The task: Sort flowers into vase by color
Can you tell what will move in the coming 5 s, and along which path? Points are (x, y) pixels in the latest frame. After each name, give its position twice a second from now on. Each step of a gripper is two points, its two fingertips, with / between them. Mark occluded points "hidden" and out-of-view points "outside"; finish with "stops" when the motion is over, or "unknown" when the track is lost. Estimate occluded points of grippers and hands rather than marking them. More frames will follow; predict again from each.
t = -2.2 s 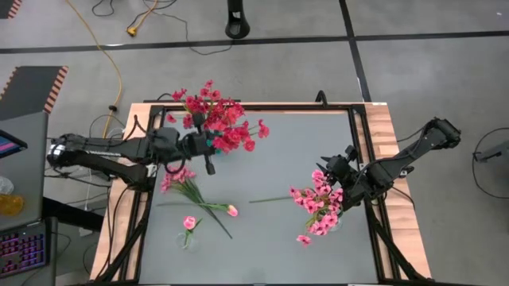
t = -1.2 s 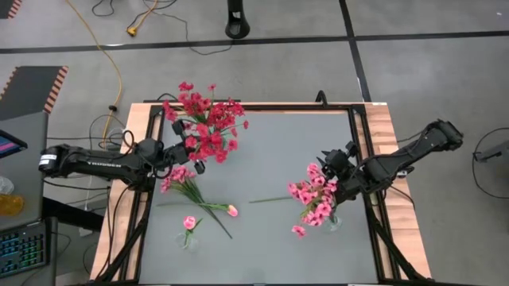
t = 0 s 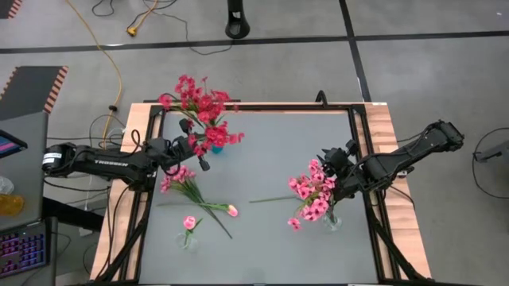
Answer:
red flower bunch: (213, 126) (215, 124) (209, 123) (211, 121) (215, 123) (213, 127) (210, 130) (207, 135) (201, 138) (193, 139) (191, 139)
red flower bunch: (195, 105) (197, 108) (192, 103) (195, 106) (197, 109) (198, 109) (204, 106) stops
robot's left gripper: (219, 134)/(219, 135) (218, 132)/(219, 132) (216, 129)/(217, 130) (219, 133)/(219, 133) (213, 123)/(213, 124) (214, 127)/(214, 127) (216, 132)/(217, 134) (210, 131)/(215, 136) (199, 128)/(205, 133) (198, 129)/(206, 137) (193, 130)/(202, 140)

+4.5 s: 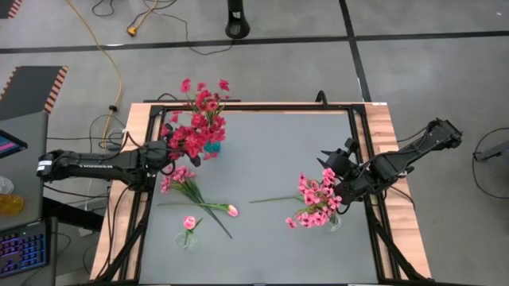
robot's left gripper: (198, 129)/(206, 137) (193, 130)/(202, 140) (192, 130)/(201, 137) (196, 131)/(205, 138) (193, 136)/(202, 144) (190, 135)/(199, 144) (182, 136)/(190, 146) (175, 149)/(182, 156) (177, 160)/(181, 167) (179, 167)/(181, 170) (183, 174)/(183, 174)

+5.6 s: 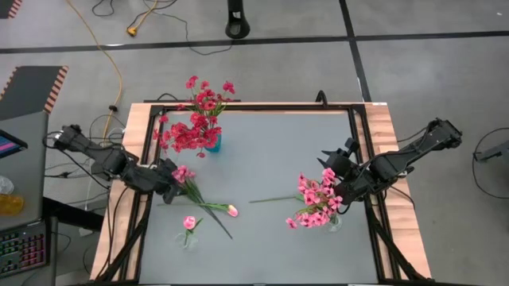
pink flower bunch: (188, 190) (188, 190) (188, 190) (188, 190) (188, 190) (188, 190) (190, 189) (198, 186) (209, 184) (220, 181) (230, 178)
pink tulip: (207, 207) (207, 207) (207, 207) (207, 207) (207, 207) (207, 207) (207, 207) (209, 208) (211, 210) (215, 214) (222, 226)
robot's left gripper: (187, 193)/(187, 193) (188, 205)/(188, 205) (194, 204)/(197, 208) (190, 204)/(196, 206) (188, 196)/(198, 196) (187, 195)/(198, 193) (189, 194)/(197, 192) (200, 192)/(201, 192) (205, 198)/(205, 198) (217, 189)/(217, 189) (226, 189)/(226, 189)

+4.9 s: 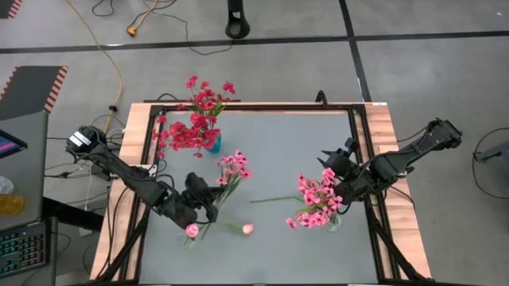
pink flower bunch: (229, 179) (231, 176) (235, 175) (241, 167) (246, 155) (251, 146) (252, 137) (256, 136) (283, 134) (291, 132) (298, 130)
pink tulip: (223, 223) (220, 237) stops
robot's left gripper: (224, 190)/(224, 190) (227, 186)/(227, 186) (230, 185)/(230, 185) (238, 175)/(238, 176) (242, 165)/(242, 165) (248, 157)/(248, 157) (252, 147)/(252, 147) (256, 146)/(256, 146) (280, 143)/(280, 143) (290, 136)/(290, 136) (291, 136)/(291, 136)
robot's right gripper: (318, 158)/(322, 151) (323, 154)/(327, 148) (332, 151)/(335, 144) (335, 147)/(339, 140) (328, 147)/(331, 139) (327, 137)/(328, 132) (315, 130)/(317, 126) (305, 133)/(309, 125) (300, 137)/(305, 124) (299, 145)/(302, 131) (298, 148)/(301, 134)

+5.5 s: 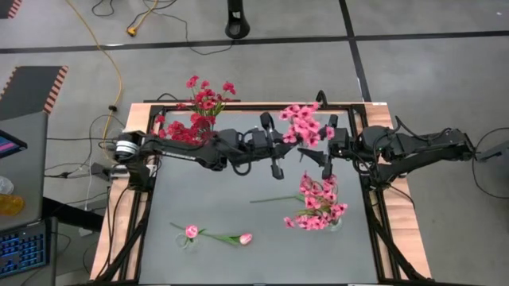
pink flower bunch: (305, 128) (314, 131) (341, 121) (380, 116) (381, 122) (369, 141) (364, 164) (378, 179) (381, 193) (380, 207) (374, 216)
robot's left gripper: (302, 138)/(302, 138) (307, 139)/(308, 141) (302, 135)/(305, 144) (285, 136)/(286, 146) (266, 145)/(267, 154) (264, 155)/(265, 164) (264, 160)/(265, 169) (264, 162)/(265, 171) (264, 162)/(265, 171) (264, 167)/(264, 176) (264, 169)/(264, 178)
robot's right gripper: (298, 148)/(301, 134) (300, 144)/(301, 137) (318, 135)/(318, 134) (347, 134)/(347, 133) (360, 141)/(360, 140) (348, 163)/(348, 163) (346, 189)/(346, 189) (358, 193)/(358, 192) (359, 213)/(359, 211) (353, 216)/(353, 214) (352, 217)/(352, 216)

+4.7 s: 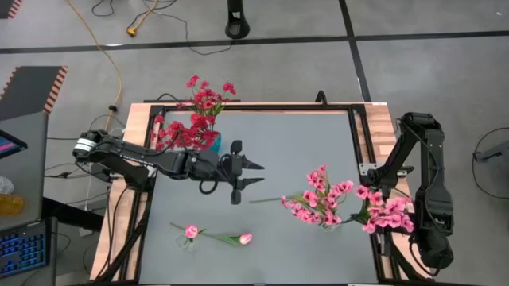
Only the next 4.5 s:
pink flower bunch: (379, 213) (371, 218) (361, 233) (359, 239) (348, 238) (337, 237) (331, 235) stops
robot's right gripper: (353, 217)/(353, 215) (347, 218)/(347, 217) (342, 227)/(342, 226) (340, 231)/(340, 229) (334, 228)/(335, 222) (336, 235)/(335, 219) (343, 235)/(341, 219) (354, 222)/(350, 207) (355, 197)/(352, 182) (355, 181)/(353, 165)

